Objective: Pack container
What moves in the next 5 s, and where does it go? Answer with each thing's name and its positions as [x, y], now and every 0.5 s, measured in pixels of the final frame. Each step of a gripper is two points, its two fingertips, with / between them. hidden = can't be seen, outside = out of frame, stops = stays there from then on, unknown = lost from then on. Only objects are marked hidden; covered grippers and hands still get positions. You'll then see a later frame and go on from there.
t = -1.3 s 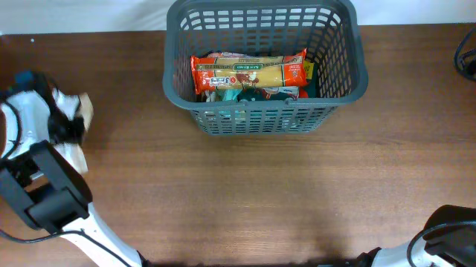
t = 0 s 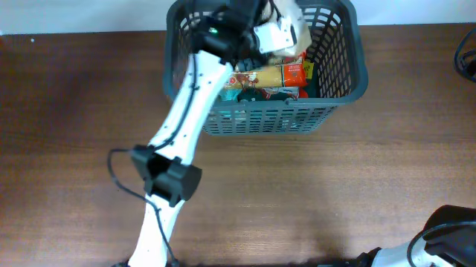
white plastic bag: [286, 28] [265, 49] [250, 53] stops
robot's left gripper: [260, 43]/[261, 45] [240, 35]/[253, 71] outside/[168, 29] [6, 62]/[76, 80] [17, 74]/[83, 92] [26, 92]/[88, 110] stops
robot's right gripper: [461, 58]/outside [461, 58]/outside [461, 58]/outside [461, 58]/outside [458, 57]/outside [354, 57]/[398, 53] [370, 114]/[424, 107] [357, 156]/[402, 157] [353, 163]/[395, 165] [346, 167]/[386, 169] [345, 168]/[384, 170]

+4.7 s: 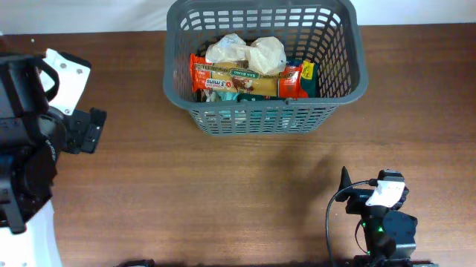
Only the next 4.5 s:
robot's left gripper: [27, 96]/[89, 114] [27, 96]/[89, 114] [48, 167]/[105, 178] [122, 149]/[167, 164] [145, 155]/[185, 172] [152, 158]/[189, 176] stops

